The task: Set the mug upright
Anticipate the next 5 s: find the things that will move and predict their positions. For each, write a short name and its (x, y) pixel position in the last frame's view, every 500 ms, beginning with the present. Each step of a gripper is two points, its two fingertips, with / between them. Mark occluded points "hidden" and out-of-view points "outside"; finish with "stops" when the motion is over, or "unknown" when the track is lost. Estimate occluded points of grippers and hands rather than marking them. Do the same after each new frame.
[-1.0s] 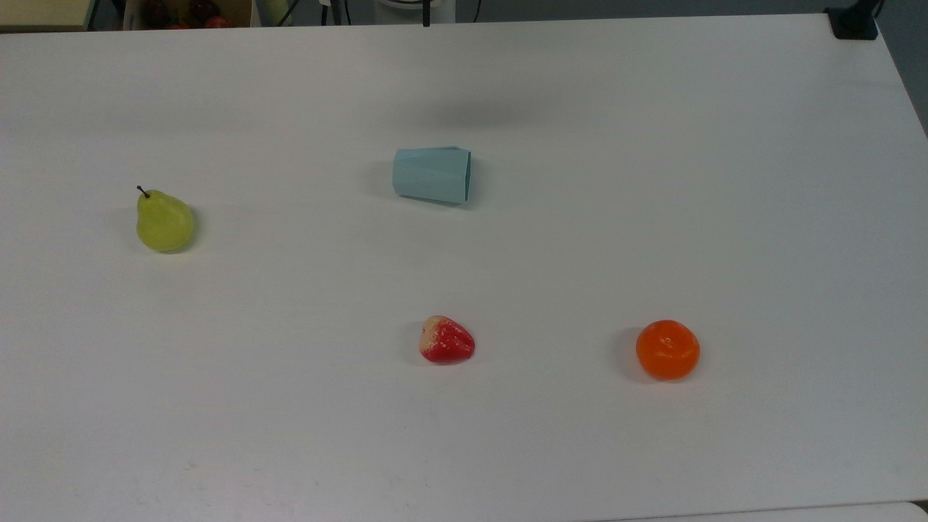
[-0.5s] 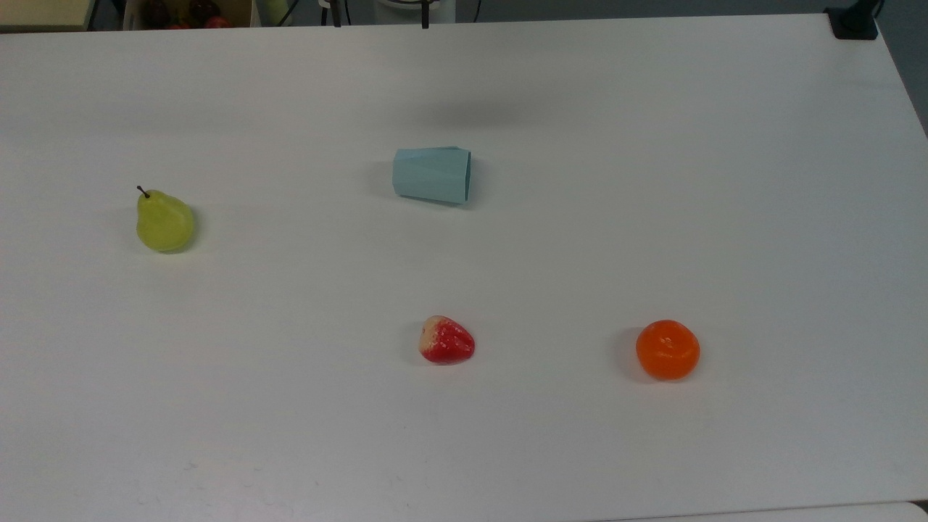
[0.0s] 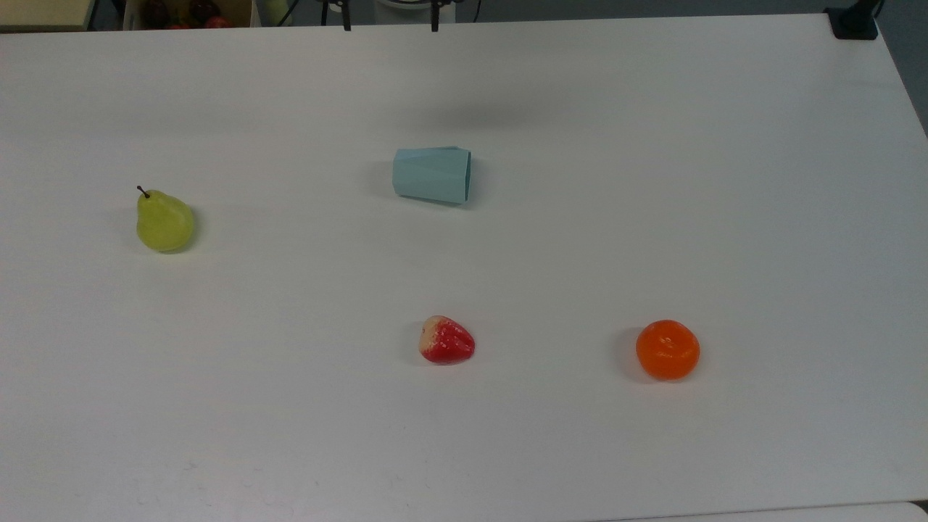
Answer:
teal faceted mug: (432, 175) (432, 175) (432, 175) (432, 175) (427, 174) (430, 164) (449, 154) (480, 175) (495, 201) stops
black two-finger gripper: (348, 30)/(435, 32) (419, 71)/(492, 83) (439, 132)/(496, 147) (434, 156)/(485, 170) (423, 162)/(455, 171) (412, 155)/(437, 162) (420, 149)/(447, 151) (450, 181)/(473, 172) (462, 211)/(490, 195) (434, 182)/(485, 164) (380, 91)/(461, 84)

